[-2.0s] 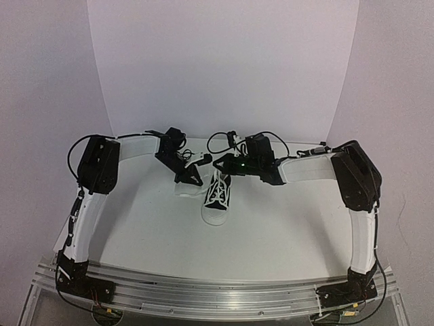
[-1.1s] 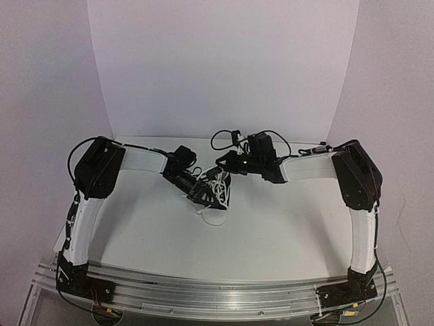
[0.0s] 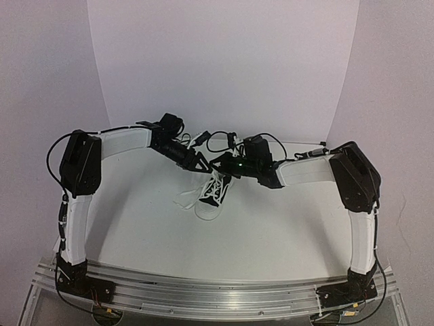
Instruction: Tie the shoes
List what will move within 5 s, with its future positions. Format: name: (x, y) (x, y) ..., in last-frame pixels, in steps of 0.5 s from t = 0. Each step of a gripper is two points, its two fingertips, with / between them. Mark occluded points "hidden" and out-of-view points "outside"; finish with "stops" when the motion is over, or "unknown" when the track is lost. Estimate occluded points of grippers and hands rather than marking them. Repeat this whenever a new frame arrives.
robot's left gripper: (206, 171)/(212, 171) (211, 171)/(215, 173) (215, 170)/(216, 171) (216, 170)/(216, 170) (213, 167)/(213, 167) (212, 168)/(212, 168) stops
robot's right gripper: (210, 164)/(211, 164) (211, 165)/(211, 165) (211, 161)/(211, 161) (208, 158)/(214, 164) (204, 169)/(217, 166) (195, 204)/(196, 187) (196, 207)/(194, 196) (196, 202)/(195, 193) (197, 199)/(196, 192) (198, 199)/(198, 199) (202, 195)/(202, 195)

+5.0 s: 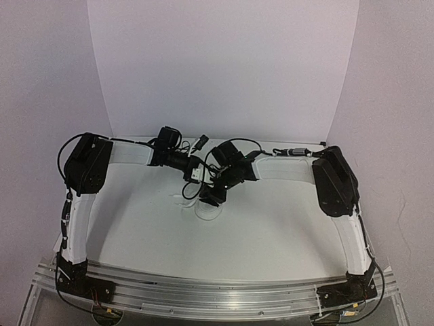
robot's left gripper: (212, 171)/(212, 171) (210, 176)/(210, 176) (205, 182)/(206, 184) (190, 182)/(191, 185) (213, 177)/(208, 193) (215, 184)/(213, 191) (215, 190)/(215, 190) (211, 184)/(211, 188) (211, 178)/(210, 186) (208, 171)/(206, 183) (211, 175)/(210, 181)
robot's right gripper: (201, 196)/(201, 196) (209, 190)/(209, 190) (217, 192)/(217, 192) (217, 188)/(217, 188) (214, 184)/(214, 184) (216, 185)/(216, 185) (214, 182)/(214, 182) stops

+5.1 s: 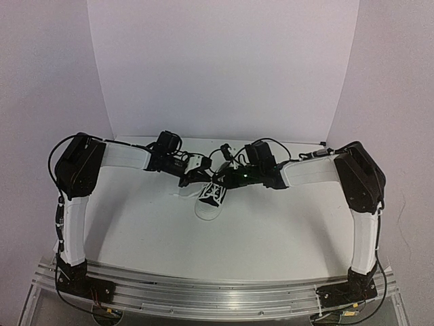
robot's right gripper: (213, 181)/(213, 181) (211, 180)/(217, 180) (223, 175)/(225, 176) (219, 180)/(224, 181) (219, 184)/(220, 184) (220, 184)/(220, 184) (219, 179)/(219, 179) (216, 184)/(216, 184) (211, 182)/(217, 184) (224, 179)/(228, 181) (230, 183)/(233, 184)

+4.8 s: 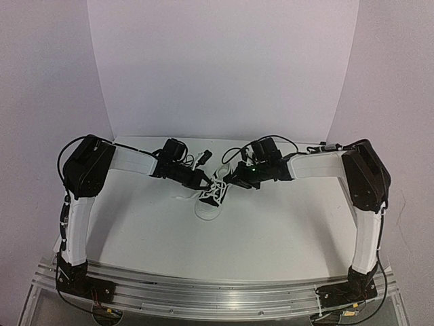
robot's left gripper: (214, 187)/(214, 187) (214, 187)/(214, 187) (214, 187)/(214, 187) (214, 187)/(214, 187) (216, 186)/(216, 186) (215, 187)/(215, 187) (215, 186)/(215, 186) (215, 186)/(215, 186) (213, 183)/(215, 183) (209, 178)/(214, 179) (214, 163)/(220, 163)
robot's right gripper: (228, 181)/(231, 182) (227, 188)/(229, 189) (225, 187)/(227, 188) (220, 185)/(223, 186) (215, 181)/(218, 182) (212, 183)/(216, 185) (214, 184)/(215, 185) (217, 186)/(217, 186) stops

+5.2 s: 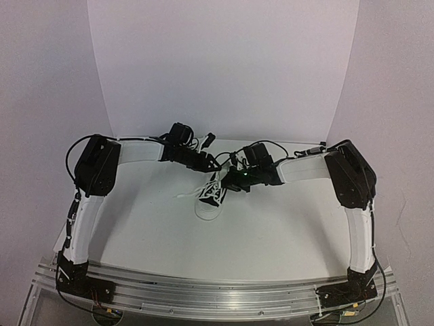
robot's left gripper: (213, 168)/(220, 169) (217, 170)/(217, 170) (212, 174)/(212, 174) (207, 179)/(207, 179) (200, 180)/(200, 180) (191, 177)/(191, 177) (191, 179)/(191, 179) (190, 181)/(190, 181) (191, 176)/(194, 180) (197, 176)/(196, 183) (215, 175)/(213, 181)
robot's right gripper: (220, 185)/(220, 185) (220, 185)/(220, 185) (223, 187)/(223, 187) (231, 186)/(231, 186) (234, 190)/(234, 190) (235, 194)/(235, 194) (235, 197)/(235, 197) (235, 200)/(235, 200) (231, 199)/(235, 200) (228, 189)/(236, 190) (224, 170)/(232, 173)

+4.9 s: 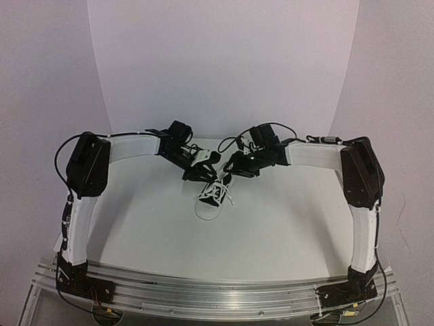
robot's left gripper: (215, 175)/(214, 182) (211, 177)/(209, 183) (209, 184)/(209, 184) (204, 191)/(204, 191) (200, 196)/(200, 196) (196, 204)/(196, 204) (196, 200)/(194, 207) (193, 168)/(191, 180) (200, 180)/(196, 194) (201, 185)/(200, 189) (201, 187)/(201, 187)
robot's right gripper: (224, 170)/(232, 173) (224, 170)/(232, 173) (224, 171)/(232, 174) (222, 170)/(229, 173) (227, 177)/(241, 183) (226, 178)/(235, 181) (225, 184)/(232, 188) (224, 193)/(233, 197) (223, 189)/(236, 180) (223, 202)/(231, 182) (223, 198)/(228, 183)

